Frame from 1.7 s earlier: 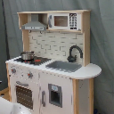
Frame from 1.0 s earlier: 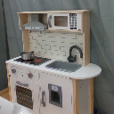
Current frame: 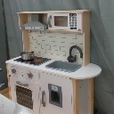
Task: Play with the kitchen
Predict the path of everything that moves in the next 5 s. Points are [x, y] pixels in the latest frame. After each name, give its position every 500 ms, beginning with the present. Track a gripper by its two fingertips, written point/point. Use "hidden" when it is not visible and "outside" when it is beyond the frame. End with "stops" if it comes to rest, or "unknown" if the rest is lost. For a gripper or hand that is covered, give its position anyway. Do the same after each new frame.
white robot gripper: [1, 69]/[4, 84] [1, 60]/[4, 74] [5, 54]/[6, 68] [9, 50]/[8, 63] [14, 46]/[11, 58] [16, 42]/[13, 55] [19, 41]/[16, 53] [22, 40]/[18, 52] [24, 40]/[20, 51] [25, 40]/[21, 50] [27, 40]/[23, 50]

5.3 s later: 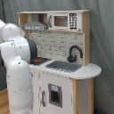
white robot gripper: [28, 39]/[24, 50] [32, 39]/[27, 49] [35, 39]/[30, 49] [38, 40]/[32, 50] [39, 42]/[33, 52] [38, 44]/[32, 53] [37, 46]/[30, 55] [36, 48]/[29, 55] [35, 50]/[27, 56] [34, 51]/[26, 57] [33, 52]/[24, 57]

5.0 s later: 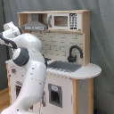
white robot gripper: [33, 52]/[24, 57] [32, 52]/[23, 57] [31, 53]/[22, 57] [31, 54]/[22, 57] [31, 55]/[23, 58] [30, 56]/[24, 58] [28, 56]/[24, 58] [25, 52]/[22, 54] [25, 50]/[22, 52] [27, 50]/[23, 52] [28, 49]/[25, 51]

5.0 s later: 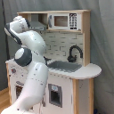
small silver metal pot: hidden hidden hidden [19, 50] [19, 50] [21, 50] [23, 50] [26, 50] [30, 51] [35, 51] [40, 51]
white robot gripper: [28, 49]/[25, 51] [24, 52]/[20, 55] [19, 52]/[16, 55] [17, 51]/[13, 54] [17, 51]/[13, 54] [18, 51]/[14, 54] [20, 51]/[15, 55] [23, 51]/[19, 55] [27, 51]/[23, 55] [32, 52]/[28, 55] [36, 52]/[32, 55]

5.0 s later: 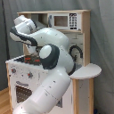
small silver metal pot: [40, 51] [44, 53] [48, 54] [55, 58] [59, 62] [61, 65] hidden hidden hidden [61, 67] [61, 67]
white robot gripper: [36, 52]/[32, 55] [41, 53]/[37, 57] [45, 55]/[41, 58] [52, 58]/[48, 61] [56, 61]/[52, 64] [59, 65]/[55, 68] [61, 66]/[56, 69] [62, 65]/[56, 69] [63, 65]/[56, 69] [62, 63]/[55, 66] [59, 58]/[52, 61]

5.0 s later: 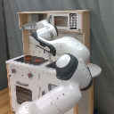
white robot gripper: [59, 58]/[52, 61] [48, 53]/[42, 57] [40, 50]/[34, 54] [32, 48]/[27, 54] [23, 49]/[18, 55] [14, 50]/[10, 57] [5, 52]/[1, 59] outside outside outside outside

